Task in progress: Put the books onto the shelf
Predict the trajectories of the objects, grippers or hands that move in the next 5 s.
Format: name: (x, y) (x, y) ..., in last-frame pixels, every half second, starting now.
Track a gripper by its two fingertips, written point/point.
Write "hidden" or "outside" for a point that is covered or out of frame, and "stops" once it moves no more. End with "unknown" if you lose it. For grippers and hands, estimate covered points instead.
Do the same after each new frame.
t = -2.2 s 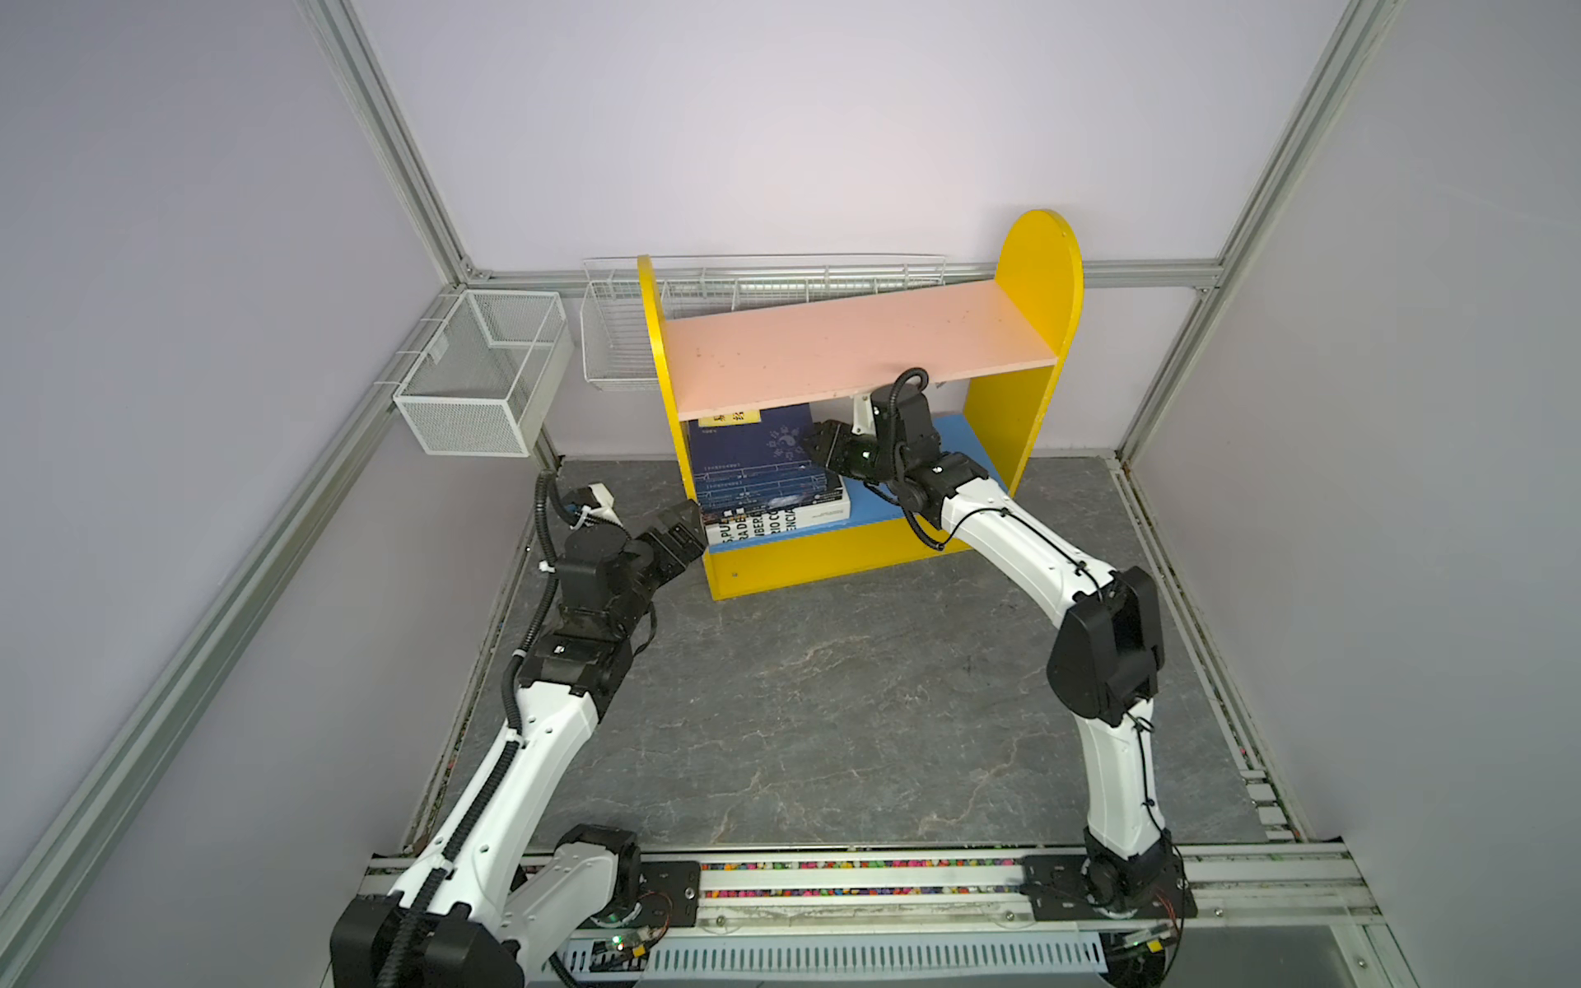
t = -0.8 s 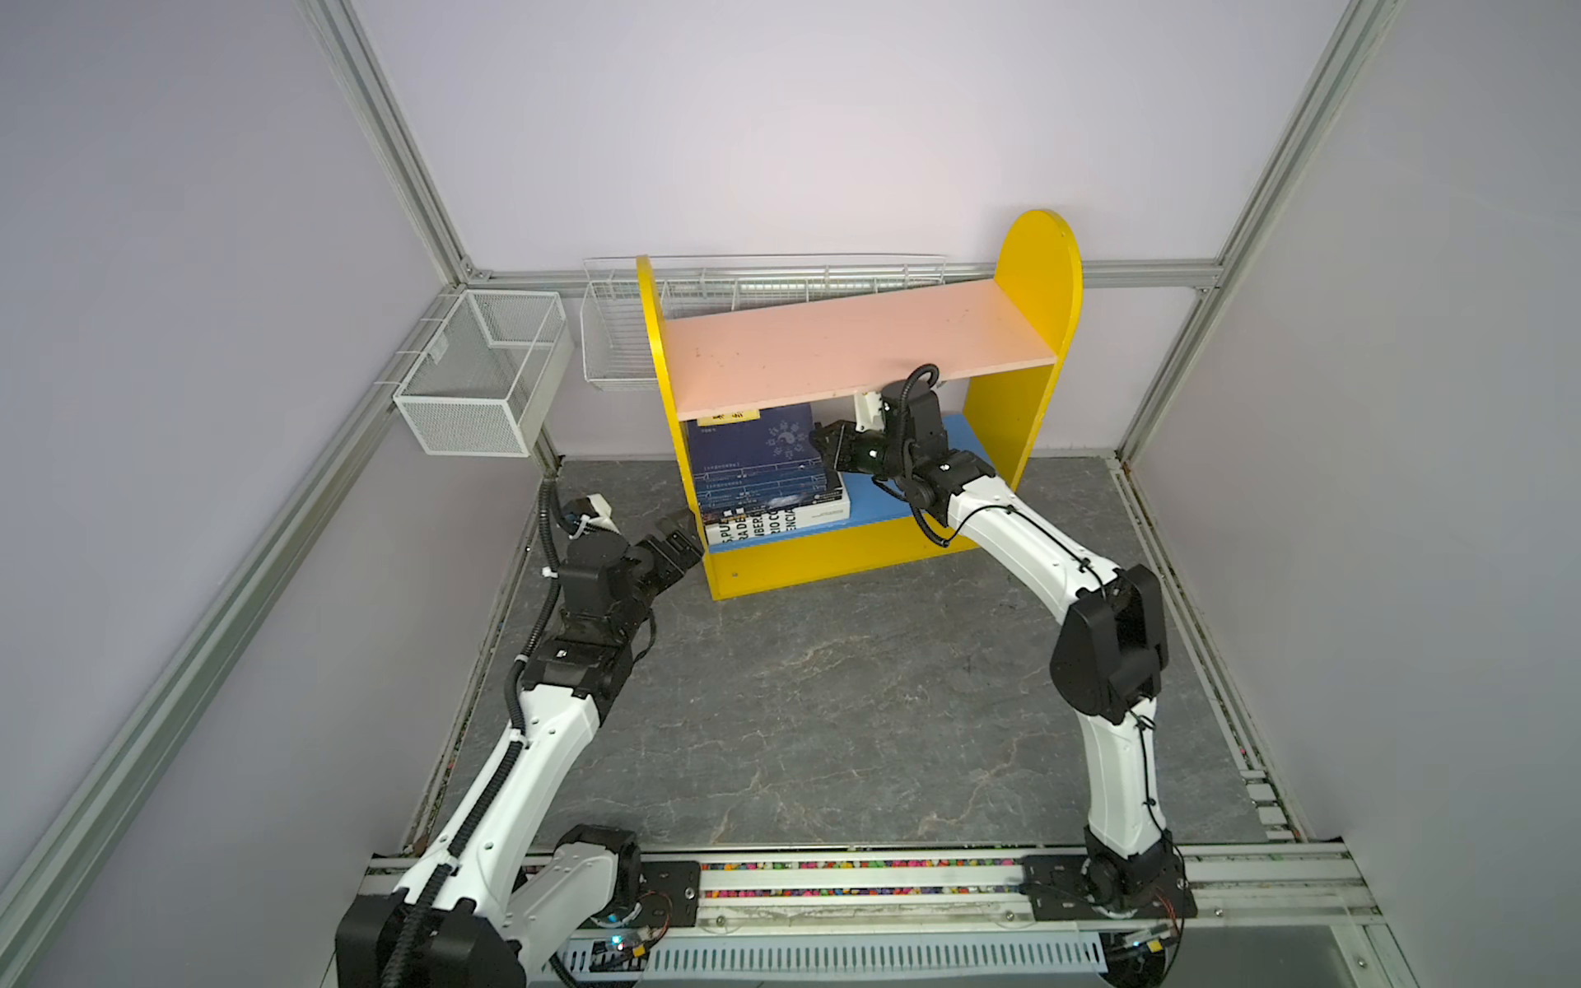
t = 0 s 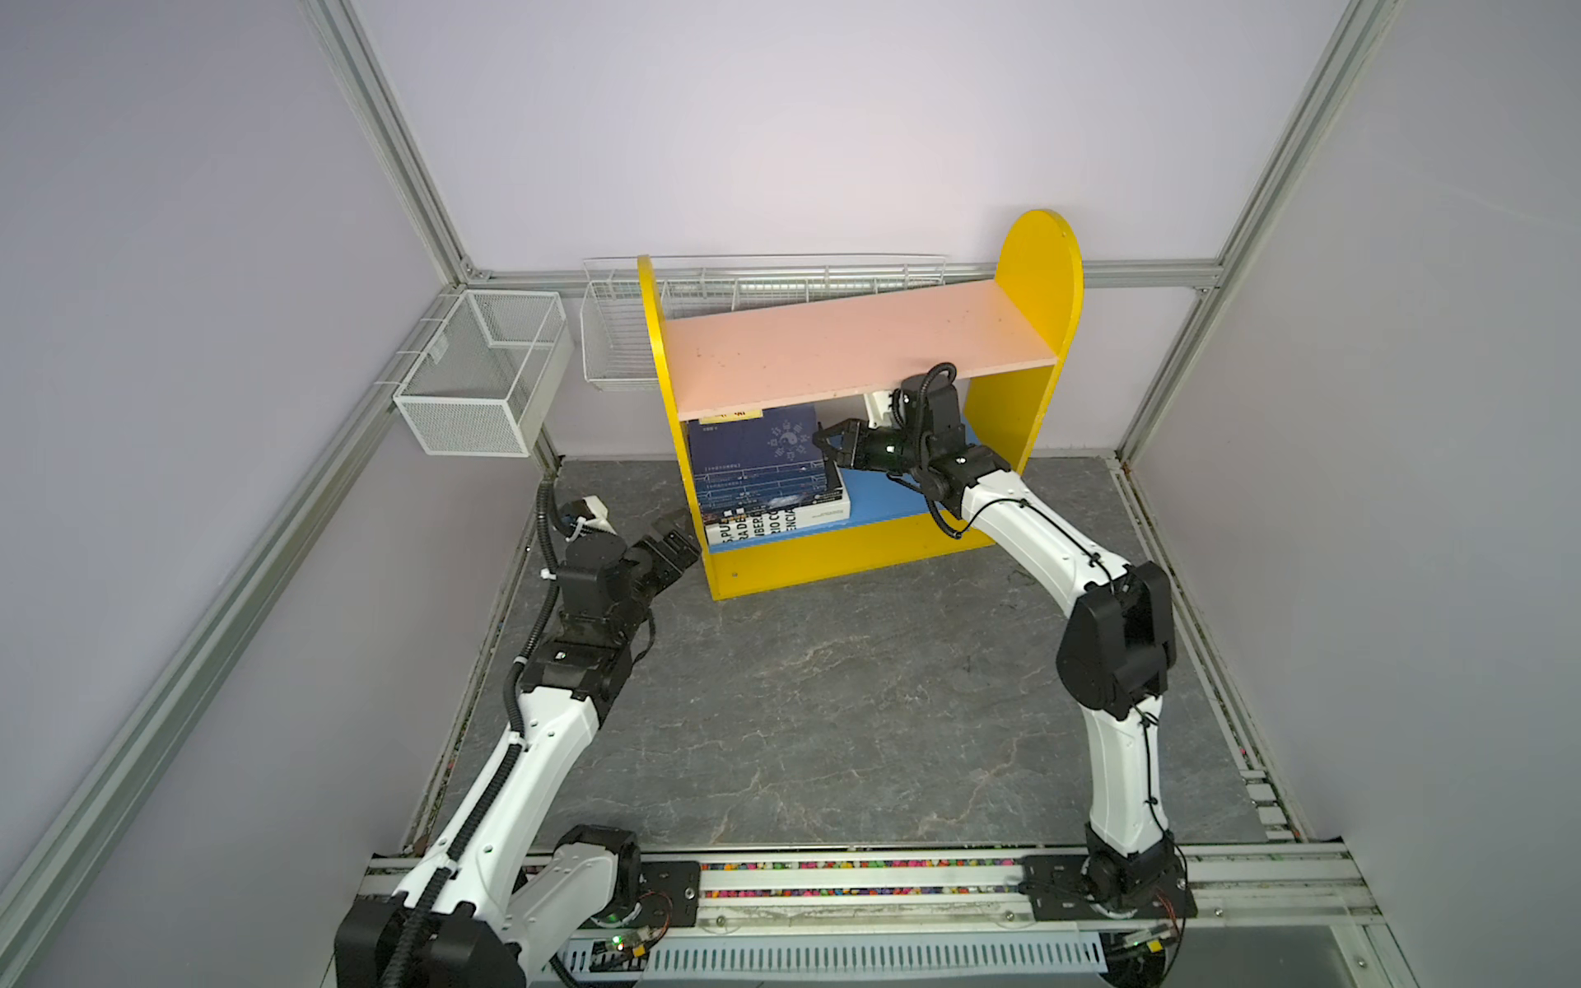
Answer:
robot's left gripper: (639, 551)/(686, 514) (638, 551)/(685, 514) (638, 551)/(684, 513) (637, 553)/(683, 515) (638, 552)/(683, 514) (639, 551)/(683, 512) (638, 553)/(682, 515) (634, 558)/(682, 522) (595, 583)/(656, 550) (562, 636)/(629, 608) (583, 617)/(647, 597)
robot's right gripper: (814, 437)/(816, 437) (821, 433)/(823, 433) (812, 437)/(814, 438) (814, 440)/(816, 440) (819, 441)/(821, 441) (815, 440)/(818, 441) (815, 435)/(830, 438) (835, 445)/(872, 450) (907, 526)/(953, 522) (1052, 588)/(1118, 596) (1073, 600)/(1135, 613)

